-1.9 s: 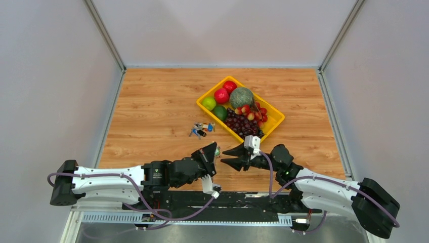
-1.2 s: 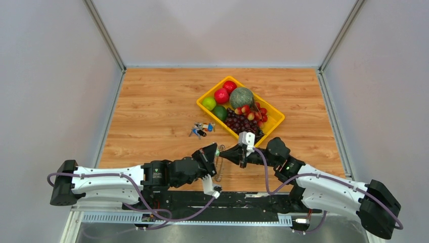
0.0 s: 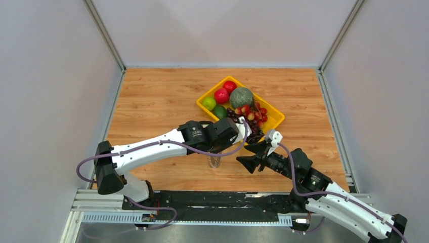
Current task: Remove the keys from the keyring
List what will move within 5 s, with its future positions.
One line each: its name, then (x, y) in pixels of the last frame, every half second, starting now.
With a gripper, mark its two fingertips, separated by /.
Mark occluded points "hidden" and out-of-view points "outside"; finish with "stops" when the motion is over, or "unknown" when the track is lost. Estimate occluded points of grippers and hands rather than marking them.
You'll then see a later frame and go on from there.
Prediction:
robot's left gripper: (219, 144)/(219, 144) (221, 147)/(221, 147) (216, 150)/(216, 150) (216, 153)/(216, 153) (217, 150)/(217, 150) (218, 147)/(218, 147) (218, 146)/(218, 146) (217, 147)/(217, 147) (215, 146)/(215, 146) stops
robot's right gripper: (237, 157)/(244, 147) (227, 168)/(234, 155) (227, 157)/(235, 149) (223, 165)/(232, 153) (222, 161)/(232, 151) (229, 153)/(237, 146) (233, 145)/(233, 145) (229, 141)/(229, 141) (228, 148)/(230, 145) (231, 145)/(234, 142) (224, 146)/(227, 142)

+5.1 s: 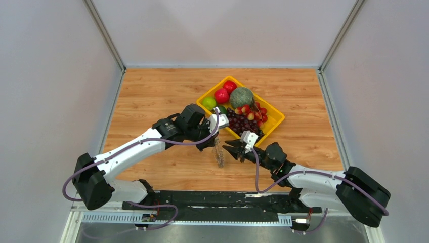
large metal keyring: (219, 152) (219, 153) (218, 153) (218, 154) (218, 152) (218, 151) (219, 149) (217, 146) stops
robot's right gripper: (223, 145)/(225, 141) (218, 141)/(219, 139) (216, 140)/(216, 140) (215, 143)/(216, 140) (216, 142)/(216, 142) (214, 146)/(214, 146) (214, 143)/(214, 143) (214, 141)/(214, 141) (215, 132)/(218, 129) (224, 131)/(228, 127) (221, 150)/(223, 145)

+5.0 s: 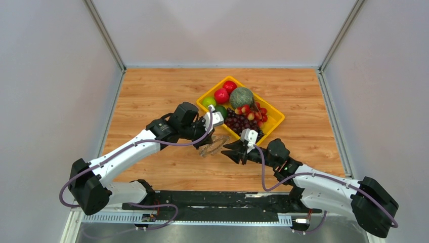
robot's left gripper: (212, 142)/(212, 142) (212, 143)/(212, 143) (213, 143)/(213, 143) (213, 143)/(213, 143) (212, 143)/(212, 143) (213, 147)/(213, 147) (214, 150)/(214, 150) (215, 152)/(215, 152) stops
robot's right gripper: (221, 151)/(223, 146) (217, 150)/(220, 144) (214, 146)/(217, 141) (212, 143)/(214, 140) (214, 142)/(214, 142) (214, 149)/(214, 149) (216, 156)/(219, 148) (221, 156)/(224, 149) (218, 154)/(222, 148) stops

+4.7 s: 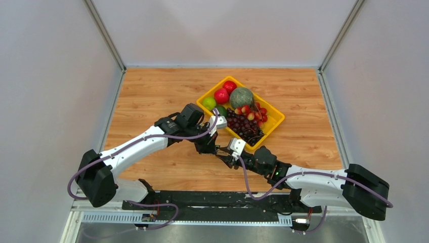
large metal keyring: (209, 146) (209, 148) (216, 154) (220, 157) (220, 158) (222, 158) (221, 159) (220, 160) (220, 163) stops
robot's right gripper: (216, 154)/(219, 148) (217, 151)/(218, 149) (224, 149)/(224, 149) (227, 151)/(231, 145) (224, 145)/(227, 140) (223, 154)/(225, 150) (224, 152)/(226, 148) (220, 155)/(222, 151) (219, 155)/(220, 152) (217, 156)/(218, 153) (217, 158)/(218, 153)

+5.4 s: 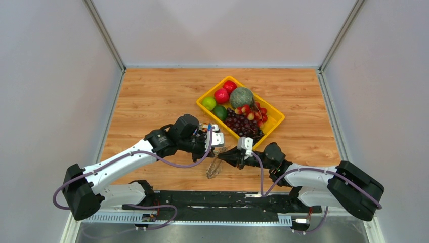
robot's right gripper: (217, 156)/(217, 154) (215, 153)/(215, 153) (215, 154)/(215, 153) (215, 150)/(217, 144) (222, 157)/(224, 152) (219, 155)/(220, 151) (218, 155)/(218, 155) (218, 155)/(218, 155) (217, 152)/(217, 152) stops

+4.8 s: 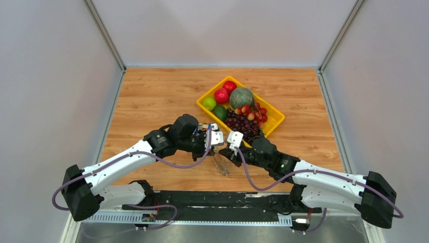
robot's right gripper: (219, 152)/(219, 152) (219, 149)/(219, 149) (217, 147)/(217, 147) (215, 147)/(215, 147) (216, 150)/(216, 150) (218, 150)/(218, 150) (216, 154)/(216, 154) (216, 156)/(217, 154) (223, 160)/(225, 155) (231, 148)/(235, 142) (224, 161)/(231, 147)

